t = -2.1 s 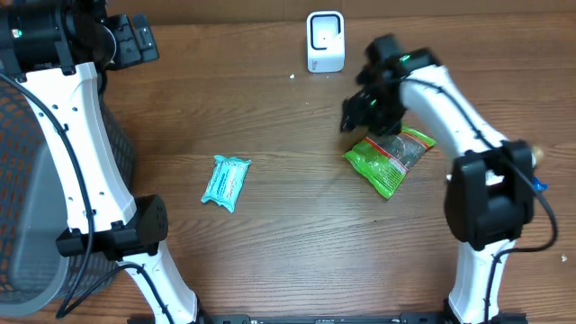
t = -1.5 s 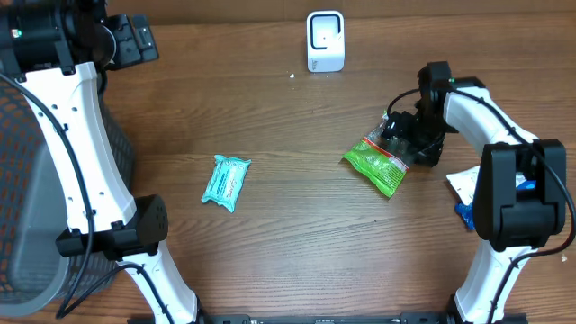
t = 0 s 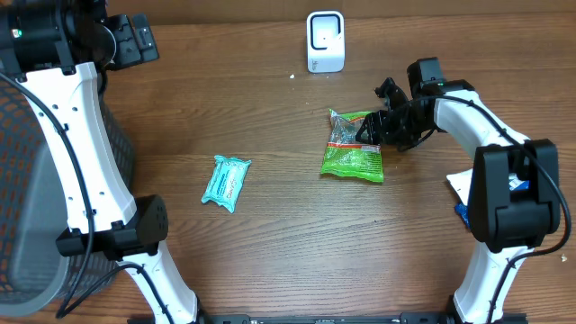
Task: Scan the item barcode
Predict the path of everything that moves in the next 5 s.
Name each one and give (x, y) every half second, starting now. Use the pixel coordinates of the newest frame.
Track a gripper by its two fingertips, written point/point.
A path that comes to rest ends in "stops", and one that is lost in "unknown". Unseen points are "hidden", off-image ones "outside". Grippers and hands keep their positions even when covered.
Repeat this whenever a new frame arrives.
green Haribo candy bag: (354, 146) (343, 143) (334, 142) (332, 146) (329, 151) (331, 148) (350, 120) (352, 110) (386, 67) (377, 47) (359, 42)
robot's right gripper: (357, 140)/(377, 140) (349, 152)/(362, 159) (351, 152)/(351, 153) (344, 121)/(368, 129) (336, 131)/(341, 134) (334, 136)/(334, 136) (345, 107)/(345, 107) (345, 88)/(345, 88) (404, 42)/(404, 42) (367, 26)/(367, 26) (361, 30)/(362, 30)

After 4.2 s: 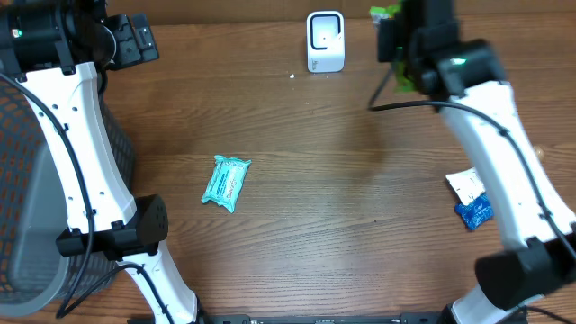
green Haribo candy bag: (403, 47) (359, 47) (358, 40) (349, 76) (339, 113) (344, 128) (347, 129) (348, 129) (353, 126) (314, 145) (287, 159)
robot's right gripper: (398, 25)/(398, 25) (365, 34)/(365, 34) (355, 18)/(355, 18) (344, 31)/(344, 31) (319, 96)/(319, 96) (321, 132)/(344, 107) (324, 130)/(354, 108) (332, 154)/(354, 130) (347, 142)/(355, 132) (332, 167)/(332, 167) (266, 152)/(266, 152)

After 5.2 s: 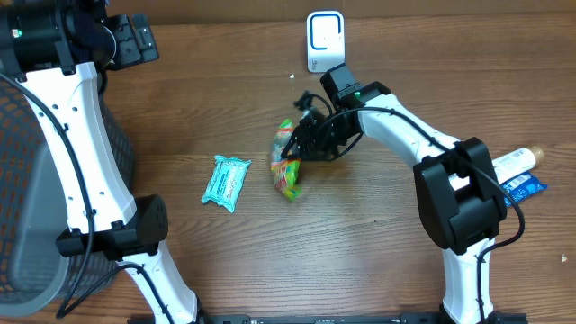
green Haribo candy bag: (287, 159) (300, 161) (300, 161) (300, 161) (302, 164) (302, 150) (311, 91) (325, 38) (317, 42) (310, 44) (306, 39)
robot's right gripper: (286, 156)/(296, 158) (347, 122)/(388, 126) (288, 148)/(317, 144) (283, 146)/(316, 142) (300, 156)/(300, 156) (305, 140)/(305, 140) (302, 82)/(302, 82) (323, 14)/(323, 14) (313, 42)/(313, 42) (317, 30)/(317, 30) (322, 24)/(322, 24)

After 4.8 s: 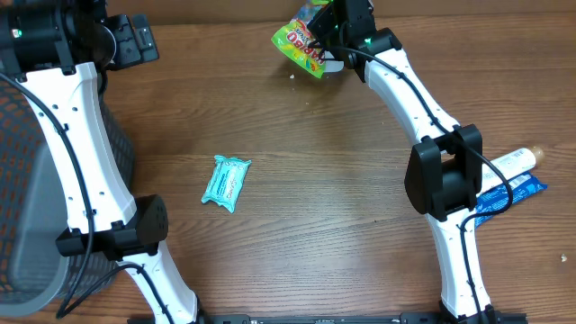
green Haribo candy bag: (306, 38) (306, 40) (302, 41) (296, 49) (360, 77) (446, 118) (467, 143) (460, 138) stops
robot's right gripper: (319, 25)/(319, 25) (322, 31)/(322, 32) (316, 34)/(316, 34) (304, 24)/(304, 24) (323, 76)/(323, 76) (482, 90)/(482, 90) (483, 132)/(505, 157) (443, 87)/(478, 115) (297, 106)/(333, 113) (234, 164)/(267, 161) (225, 177)/(248, 169)

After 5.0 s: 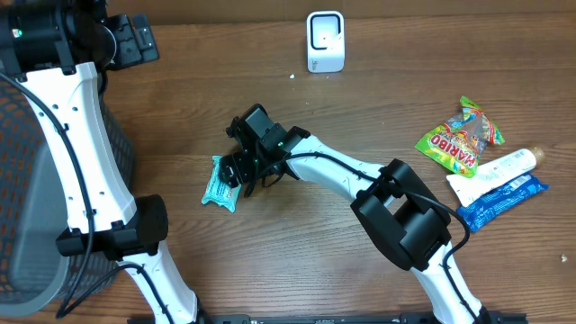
teal wipes packet: (225, 183) (222, 182) (220, 183) (223, 184) (254, 187) (287, 188) (291, 188) (291, 188) (282, 190) stops
robot's right gripper: (225, 177)/(248, 169) (245, 176)/(245, 176) (233, 175)/(255, 166) (194, 179)/(222, 152) (250, 175)/(283, 154) (299, 153)/(336, 141) (287, 183)/(318, 164) (297, 186)/(317, 177) (303, 182)/(303, 182) (279, 187)/(309, 175) (293, 181)/(295, 181)

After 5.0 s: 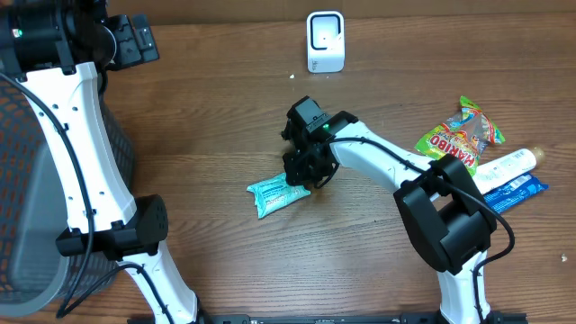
teal wipes packet: (278, 193) (317, 162) (356, 131) (363, 126) (363, 127) (350, 134) (339, 139) (333, 138) (334, 125) (341, 106) (355, 77)
robot's right gripper: (293, 181)/(295, 181) (327, 153)/(327, 153) (340, 133)/(340, 133) (349, 114)/(384, 116) (362, 96)/(386, 98) (353, 133)/(367, 136) (339, 137)/(360, 144) (347, 138)/(348, 138) (340, 144)/(341, 145) (357, 101)/(358, 101) (376, 90)/(377, 90)

